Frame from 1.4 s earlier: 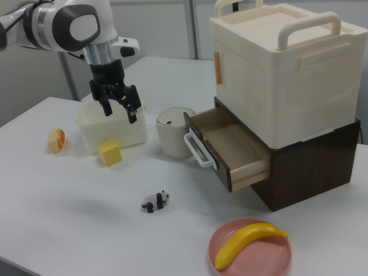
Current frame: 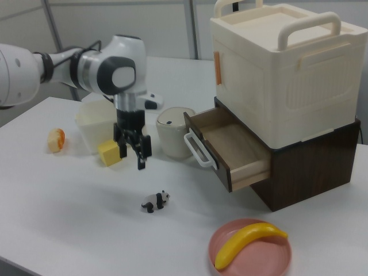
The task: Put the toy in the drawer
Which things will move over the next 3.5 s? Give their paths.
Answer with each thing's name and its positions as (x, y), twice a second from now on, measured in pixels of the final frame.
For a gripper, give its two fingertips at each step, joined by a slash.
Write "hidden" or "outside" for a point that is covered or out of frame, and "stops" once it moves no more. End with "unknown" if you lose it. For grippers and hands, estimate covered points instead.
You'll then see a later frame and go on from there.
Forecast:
black and white panda toy: (156, 202) (156, 202) (158, 189) (161, 165) (164, 141) (196, 114) (220, 122) (236, 140)
gripper: (142, 169)/(125, 159) (161, 200)/(147, 186) (160, 208)/(150, 198) (158, 196)/(152, 190) (166, 149)/(158, 144) (205, 112)/(196, 108) (225, 110)/(202, 103) (193, 113)/(172, 105)

